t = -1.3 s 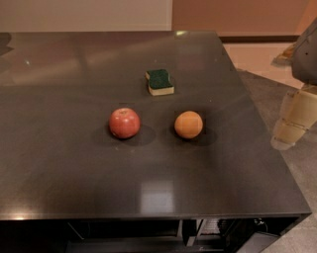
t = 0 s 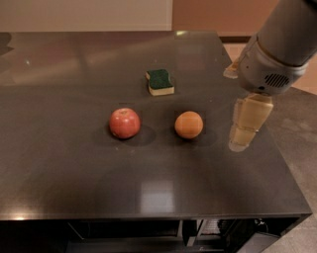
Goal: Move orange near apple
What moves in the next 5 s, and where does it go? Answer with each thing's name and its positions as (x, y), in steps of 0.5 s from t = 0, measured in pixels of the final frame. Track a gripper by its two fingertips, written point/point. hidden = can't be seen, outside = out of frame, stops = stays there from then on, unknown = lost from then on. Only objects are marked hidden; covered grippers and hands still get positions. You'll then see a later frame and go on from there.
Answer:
orange: (189, 125) (189, 125) (189, 125) (189, 125) (189, 125) (187, 127) (181, 123) (167, 123) (156, 126) (153, 128) (152, 130)
robot gripper: (236, 148)/(226, 74) (218, 151)/(207, 84) (207, 153)/(196, 91) (200, 156)/(188, 96) (194, 155)/(184, 107) (189, 146)/(183, 115) (182, 138)/(176, 113) (168, 138)/(162, 113) (158, 140)/(152, 115) (155, 143)/(149, 117) (153, 145)/(148, 119)

